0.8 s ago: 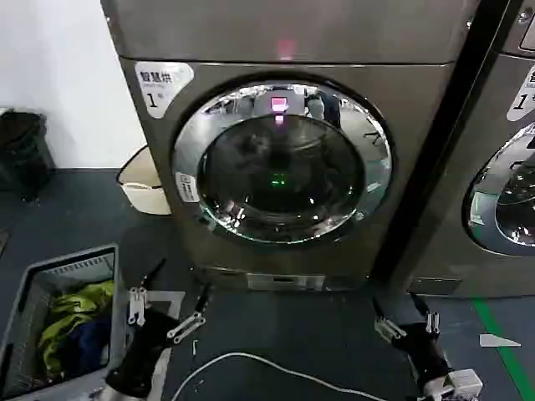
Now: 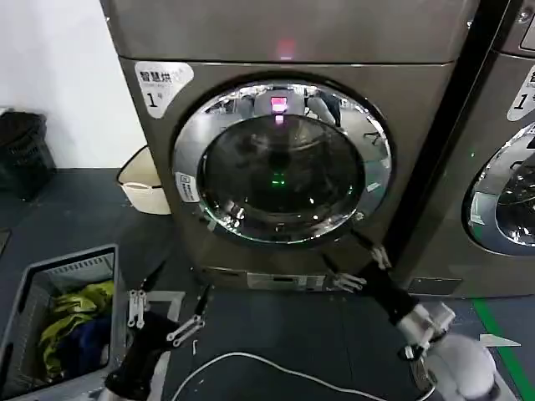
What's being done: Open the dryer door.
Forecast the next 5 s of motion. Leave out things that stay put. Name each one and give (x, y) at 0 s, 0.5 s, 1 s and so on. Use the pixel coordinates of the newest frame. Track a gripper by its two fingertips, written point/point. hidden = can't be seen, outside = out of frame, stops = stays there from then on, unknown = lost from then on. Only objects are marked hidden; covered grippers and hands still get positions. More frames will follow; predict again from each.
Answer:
round chrome and glass dryer door: (283, 163) (283, 163) (283, 163) (283, 163) (283, 163) (281, 165) (279, 175) (277, 191) (284, 223) (303, 240) (305, 240)
left gripper: (166, 260)/(209, 285) (164, 262)/(208, 285) (162, 265)/(206, 287) (157, 265)/(202, 288) (152, 266)/(199, 287) (148, 266)/(195, 286) (131, 258)/(178, 276) (106, 246)/(154, 260) (90, 231)/(138, 246) (146, 228)/(184, 255) (199, 225)/(236, 263)
right gripper: (322, 254)/(350, 230) (285, 243)/(313, 211) (241, 217)/(271, 190) (207, 208)/(241, 178) (187, 203)/(218, 174) (177, 209)/(203, 177) (181, 243)/(200, 200) (193, 290)/(203, 237) (234, 362)/(231, 285) (267, 387)/(253, 307) (328, 333)/(329, 274)

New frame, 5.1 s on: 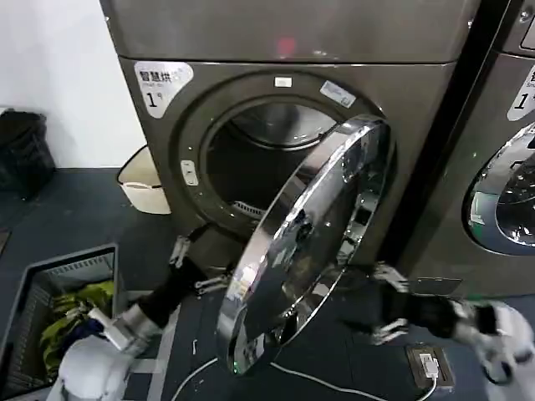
round chrome and glass dryer door: (305, 241) (317, 250) (352, 261) (407, 256) (463, 252) (487, 247) (492, 243) (496, 239) stops
left gripper: (209, 224)/(247, 265) (262, 229)/(286, 283) (306, 230)/(336, 287) (364, 232)/(389, 286) (422, 234)/(443, 285) (423, 237)/(441, 285) (385, 240)/(403, 287) (348, 243)/(365, 289) (274, 257)/(296, 293) (175, 280)/(208, 299) (92, 302)/(132, 304)
right gripper: (340, 322)/(344, 267) (495, 282)/(514, 276) outside outside outside outside outside outside outside outside outside

